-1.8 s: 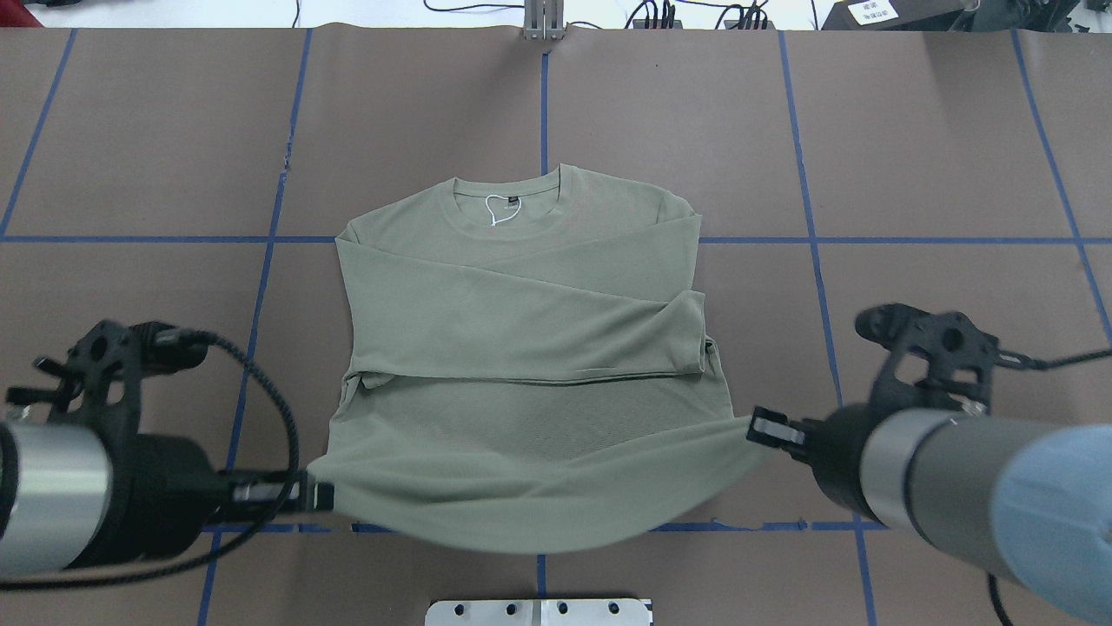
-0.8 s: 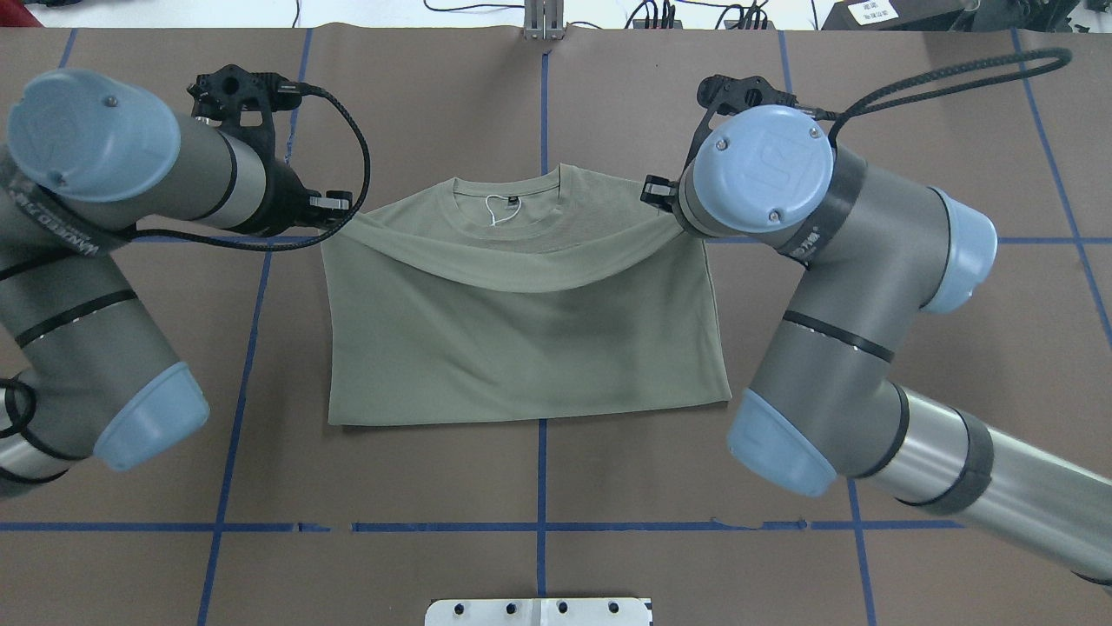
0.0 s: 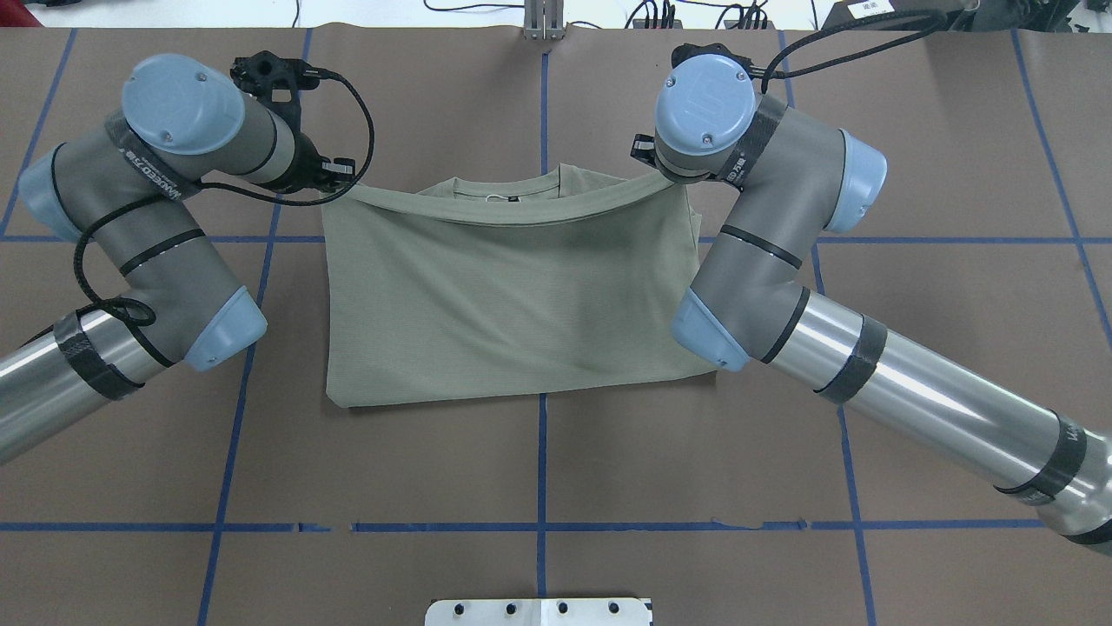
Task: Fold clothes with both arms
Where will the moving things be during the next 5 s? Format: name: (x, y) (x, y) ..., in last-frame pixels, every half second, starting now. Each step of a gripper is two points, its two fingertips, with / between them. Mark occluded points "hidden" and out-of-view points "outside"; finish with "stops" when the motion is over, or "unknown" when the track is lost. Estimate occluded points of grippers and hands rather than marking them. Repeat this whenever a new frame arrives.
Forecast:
olive green long-sleeve shirt: (518, 290) (521, 290) (523, 290) (523, 290) (523, 290) (523, 290) (523, 290) (523, 290) (516, 287) (479, 274) (438, 240)
robot's left gripper: (329, 185)/(332, 185) (342, 208)/(345, 209) (336, 209)/(350, 211) (296, 237)/(358, 245) (316, 336)/(374, 335) (323, 370)/(378, 367) (328, 383)/(380, 381) (352, 383)/(363, 383) (331, 375)/(334, 375) (261, 263)/(263, 263) (248, 139)/(250, 140)
robot's right gripper: (679, 170)/(681, 170) (691, 178)/(693, 179) (676, 177)/(706, 182) (669, 174)/(733, 177) stops

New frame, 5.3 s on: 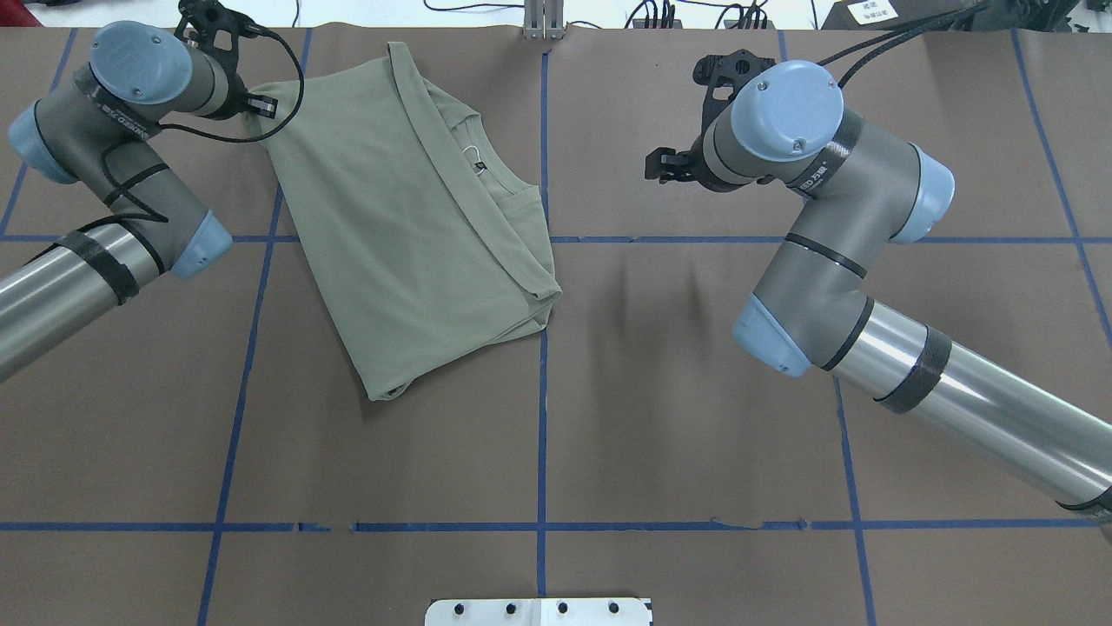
olive green long-sleeve shirt: (410, 217) (400, 213) (398, 214) (398, 214) (398, 214) (398, 214) (398, 214) (398, 214) (411, 225) (443, 251) (480, 277)
robot's left gripper: (250, 104)/(252, 104) (242, 77)/(263, 86) (234, 83)/(291, 105) (235, 102)/(291, 123) (234, 104)/(290, 124) (233, 106)/(288, 127) (232, 107)/(288, 127) (232, 107)/(288, 127) (233, 106)/(289, 126) (229, 112)/(284, 132) (225, 116)/(281, 137)
robot's right gripper: (664, 177)/(728, 179) (642, 184)/(706, 191) (539, 175)/(595, 192) (506, 194)/(546, 204) (512, 215)/(542, 221) (518, 220)/(548, 226) (516, 224)/(546, 230) (519, 226)/(543, 230) (528, 227)/(530, 227) (563, 262)/(564, 262) (642, 357)/(644, 357)

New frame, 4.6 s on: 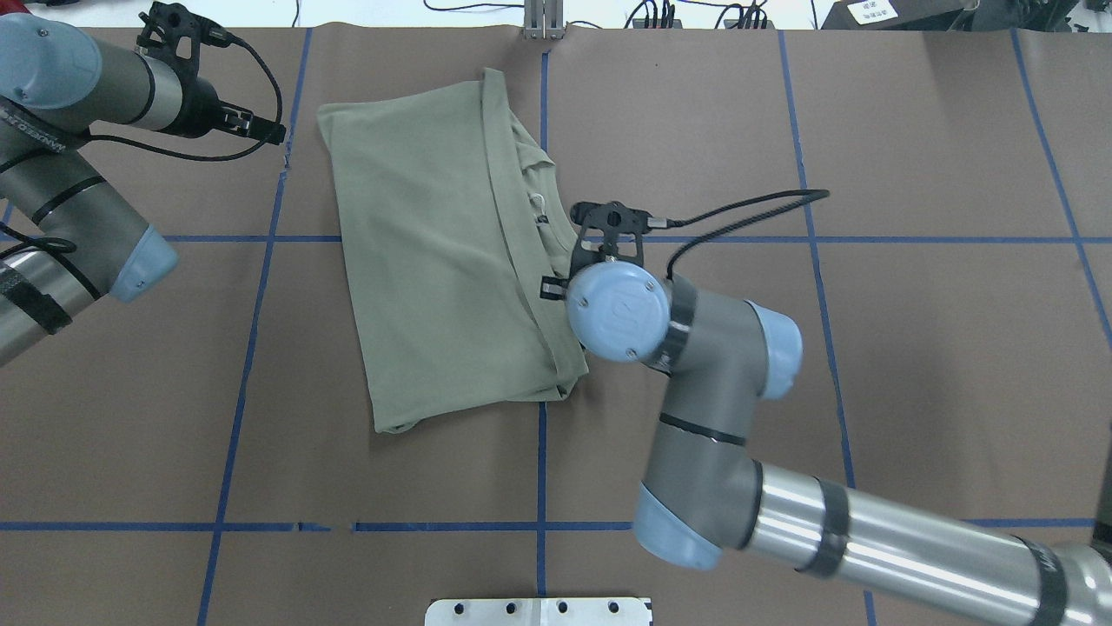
olive green long-sleeve shirt: (452, 257) (491, 284) (528, 309) stops
robot's right gripper: (585, 289)/(587, 289) (650, 371)/(651, 371) (631, 376)/(663, 377) (583, 367)/(649, 358) (570, 361)/(626, 348) (581, 358)/(632, 345) (607, 352)/(639, 342) (673, 339)/(682, 336) (701, 349)/(738, 335) (601, 383)/(662, 376) (605, 440)/(668, 434)

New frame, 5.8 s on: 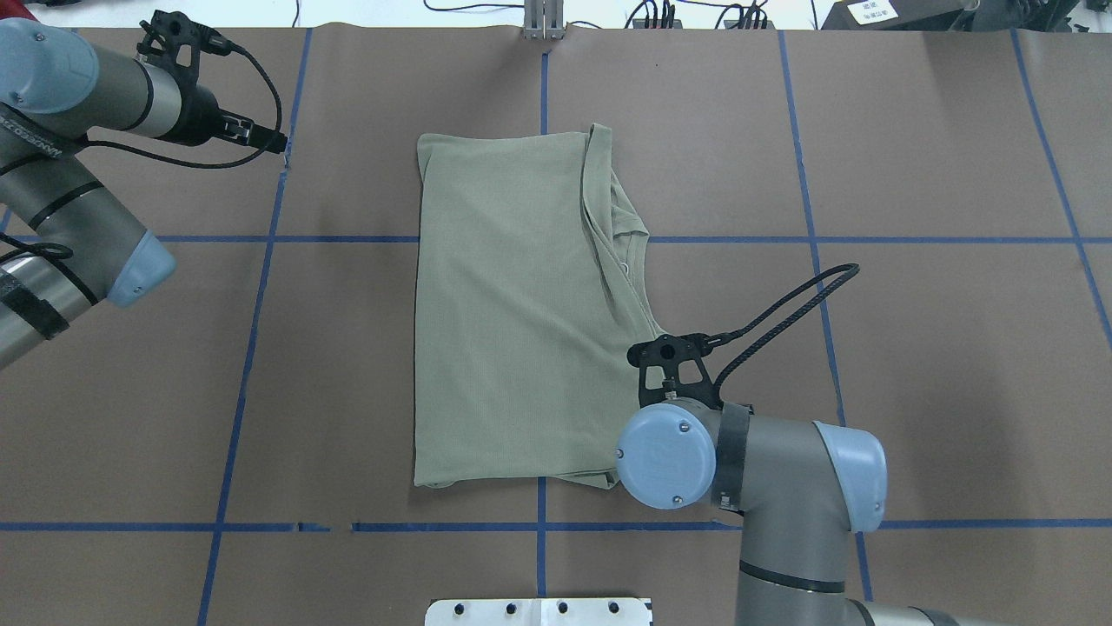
robot's left gripper: (229, 124)/(284, 144) (230, 124)/(284, 144) (230, 125)/(285, 145) (231, 125)/(285, 145) (230, 126)/(285, 146) (227, 130)/(281, 150) (225, 132)/(279, 152) (225, 132)/(279, 152) (242, 137)/(296, 150) (266, 229)/(321, 230) (328, 373)/(382, 355)
robot's right gripper: (680, 419)/(716, 414) (666, 390)/(703, 385) (595, 288)/(631, 284) (588, 233)/(617, 229) (585, 235)/(611, 231) (601, 234)/(606, 234) (637, 235)/(638, 234) (642, 239)/(666, 236) (607, 225)/(668, 222) (645, 268)/(707, 279) (656, 327)/(717, 351)

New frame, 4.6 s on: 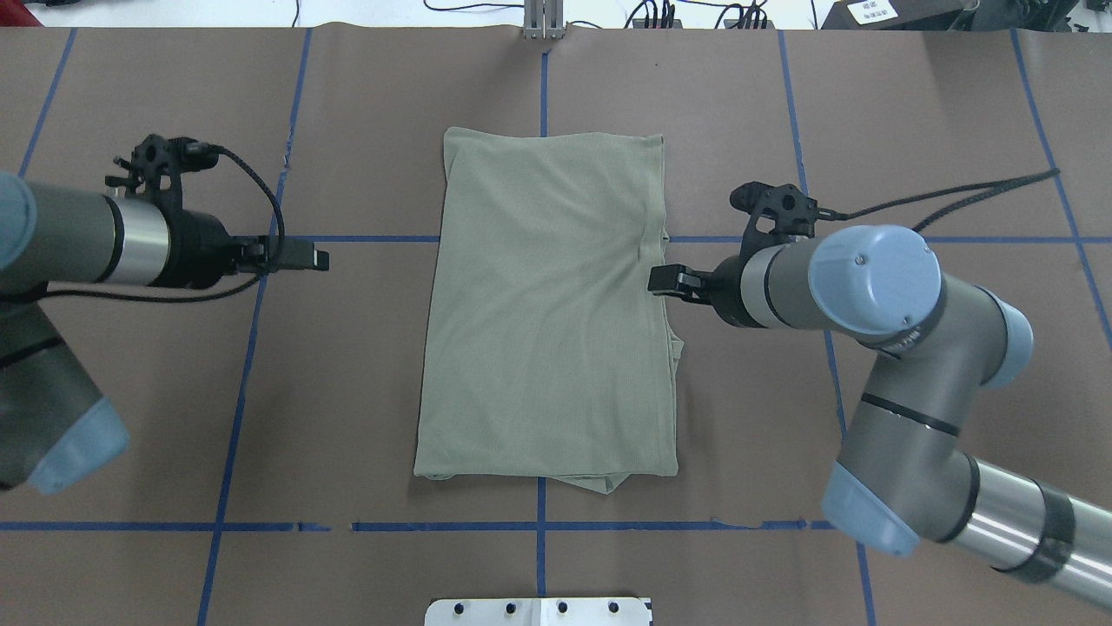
robot's left gripper: (276, 267)/(330, 264) (349, 404)/(400, 383) (400, 453)/(443, 428) (412, 477)/(456, 453) (422, 477)/(461, 457) (434, 472)/(462, 457) (451, 459)/(453, 458) stops
robot's right gripper: (656, 287)/(719, 302) (653, 332)/(715, 357) (652, 335)/(713, 360) (651, 335)/(712, 360) (649, 334)/(710, 359) (647, 337)/(708, 362) (634, 362)/(679, 388) (615, 425)/(662, 453) (615, 440)/(663, 467) (606, 435)/(653, 462) (612, 436)/(639, 453)

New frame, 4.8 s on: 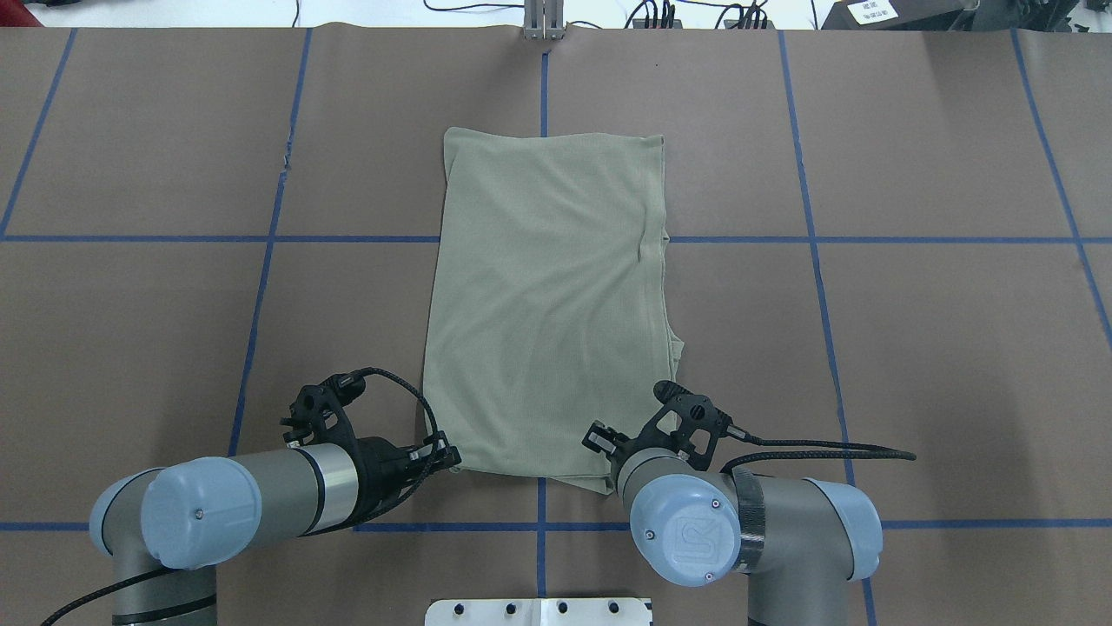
olive green long-sleeve shirt: (549, 309) (550, 310) (553, 315) (554, 369) (554, 374) (554, 360) (554, 356) (553, 346) (553, 343) stops
robot's left gripper: (455, 455)/(458, 454) (457, 455)/(459, 454) (453, 460)/(455, 459) (418, 490)/(422, 488) (456, 422)/(459, 421) (458, 352)/(460, 351) (453, 303)/(455, 302) (443, 262)/(446, 261) (454, 257)/(456, 256) (445, 257)/(455, 255) (384, 223)/(434, 222)
robot's right gripper: (606, 434)/(649, 460) (618, 436)/(623, 439) (620, 427)/(625, 430) (657, 449)/(662, 452) (621, 395)/(627, 399) (608, 333)/(613, 335) (601, 302)/(606, 305) (609, 271)/(613, 273) (621, 269)/(625, 272) (614, 262)/(629, 270) (592, 240)/(652, 261)

